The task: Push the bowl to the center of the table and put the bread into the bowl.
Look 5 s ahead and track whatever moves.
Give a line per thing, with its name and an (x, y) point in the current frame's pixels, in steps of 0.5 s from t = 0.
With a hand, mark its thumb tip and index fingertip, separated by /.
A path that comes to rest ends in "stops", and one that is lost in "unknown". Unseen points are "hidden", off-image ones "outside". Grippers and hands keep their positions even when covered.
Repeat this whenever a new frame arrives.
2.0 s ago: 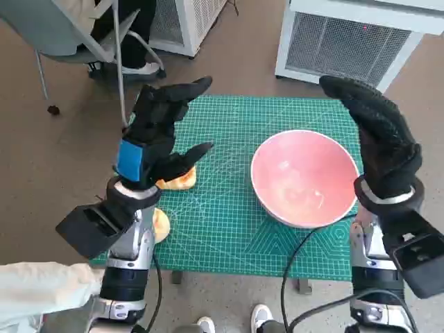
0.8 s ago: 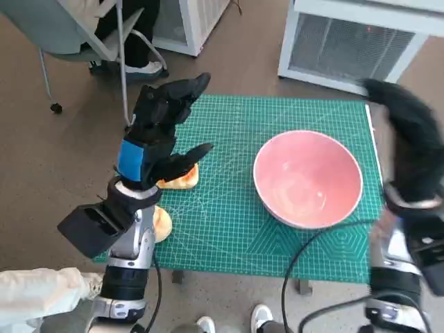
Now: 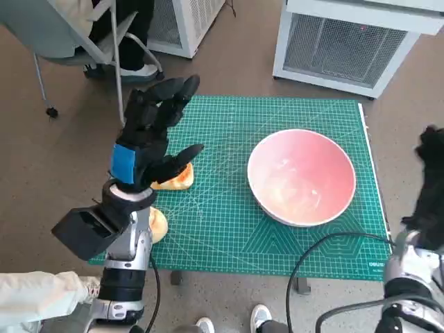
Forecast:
pink bowl: (304, 179) (303, 178) (296, 174) (275, 167) (257, 165) stops
hand on the left: (203, 146)/(198, 77) (196, 148)/(188, 81) (185, 152)/(173, 85) (172, 156)/(159, 90) (164, 159)/(147, 95) (158, 160)/(143, 97) (147, 167)/(149, 107) (149, 178)/(164, 121) (161, 180)/(177, 132) (173, 182)/(191, 142) (177, 187)/(194, 154)
hand on the right: (443, 146)/(430, 128) (417, 151)/(388, 139) (379, 139)/(351, 132) (357, 124)/(329, 119) (343, 110)/(316, 105) (354, 94)/(323, 86) (394, 82)/(340, 51) (405, 131)/(315, 68) (403, 138)/(314, 75) (401, 146)/(312, 82) (401, 146)/(311, 83)

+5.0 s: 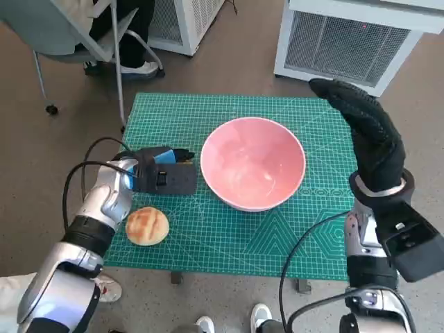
pink bowl: (255, 164) (255, 164) (255, 164) (255, 164) (255, 164) (255, 164) (256, 163) (259, 161) stops
oblong bread loaf: (169, 173) (160, 173) (148, 134) (185, 113) (237, 138) (250, 157) (260, 164) (268, 163) (275, 161) (269, 160) (266, 160)
hand on the left: (177, 187)/(194, 154) (169, 189)/(184, 158) (149, 151)/(173, 117) (191, 137)/(215, 94) (234, 159)/(266, 122) (234, 173)/(269, 133) (212, 185)/(246, 143) (173, 196)/(206, 151) (135, 207)/(165, 160) (138, 226)/(166, 182) (143, 239)/(170, 198)
hand on the right: (401, 146)/(311, 83) (402, 148)/(312, 85) (403, 149)/(313, 86) (405, 151)/(314, 87) (406, 155)/(314, 90) (413, 159)/(321, 92) (414, 161)/(323, 93) (413, 161)/(321, 94) (411, 161)/(318, 95) (410, 158)/(317, 96) (409, 155)/(316, 95)

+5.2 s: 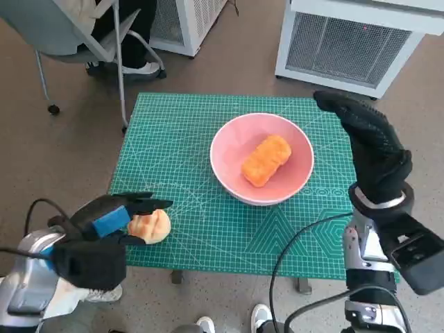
round bread bun: (148, 225) (146, 222) (143, 218) (174, 191) (213, 158) (252, 125) (257, 140) (253, 166) (251, 182) stops
hand on the left: (145, 242)/(172, 203) (144, 237)/(168, 205) (144, 233)/(163, 208) (174, 206)/(194, 183) (212, 174)/(234, 152) (250, 142)/(273, 121) (257, 138)/(277, 103) (255, 140)/(272, 88) (247, 136)/(254, 71) (228, 123)/(217, 49) (220, 122)/(214, 42)
hand on the right: (409, 154)/(315, 94) (409, 152)/(315, 94) (409, 150)/(314, 93) (412, 150)/(317, 92) (416, 152)/(320, 91) (420, 153)/(323, 90) (425, 151)/(329, 87) (429, 149)/(335, 84) (436, 139)/(341, 72) (443, 117)/(347, 46) (441, 101)/(338, 34)

